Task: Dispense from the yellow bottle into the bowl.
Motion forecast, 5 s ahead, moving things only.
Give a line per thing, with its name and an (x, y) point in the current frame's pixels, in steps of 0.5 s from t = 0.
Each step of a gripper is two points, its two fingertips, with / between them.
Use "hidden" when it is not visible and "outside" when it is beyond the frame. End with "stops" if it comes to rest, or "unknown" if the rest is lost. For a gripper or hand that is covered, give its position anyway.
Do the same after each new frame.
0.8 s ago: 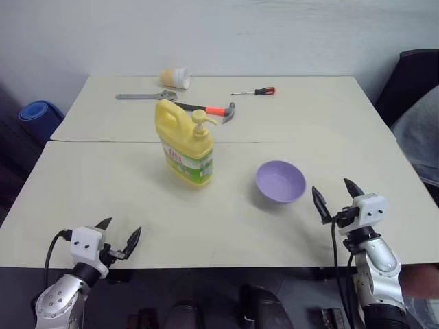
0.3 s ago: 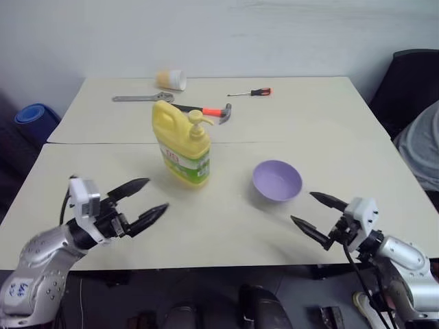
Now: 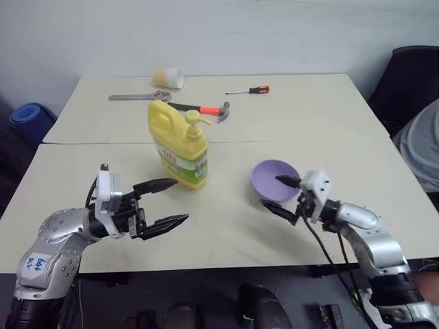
purple bowl: (277, 180) (277, 179) (254, 161) (254, 162) (269, 178) (275, 185) (275, 183) (262, 168) (238, 146) (227, 137) (225, 137)
left gripper: (178, 181)/(189, 216) (182, 187)/(192, 221) (165, 123)/(178, 153) (172, 97)/(176, 106) (178, 157)/(179, 160) (183, 189)/(184, 192) (184, 187)/(185, 191) (187, 157)/(188, 160) (199, 108)/(201, 111) (205, 92)/(206, 95) (205, 97)/(206, 100)
right gripper: (262, 202)/(275, 177) (251, 198)/(261, 185) (245, 181)/(247, 176) (252, 183)/(254, 180) (263, 201)/(265, 194) (264, 211)/(268, 198) (262, 206)/(266, 196) (250, 189)/(255, 183) (230, 170)/(234, 162) (220, 162)/(224, 154) (218, 162)/(222, 154)

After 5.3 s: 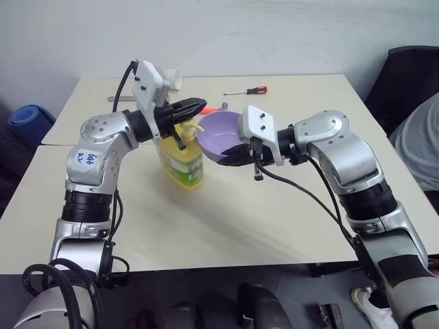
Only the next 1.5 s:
purple bowl: (224, 137) (225, 136) (287, 162) (304, 178)
left gripper: (206, 101)/(206, 104) (206, 102)/(206, 105) (154, 71)/(155, 75) (128, 193)/(134, 199)
right gripper: (217, 162)/(220, 154) (217, 162)/(220, 153) (274, 180)/(279, 173) (287, 191)/(293, 176)

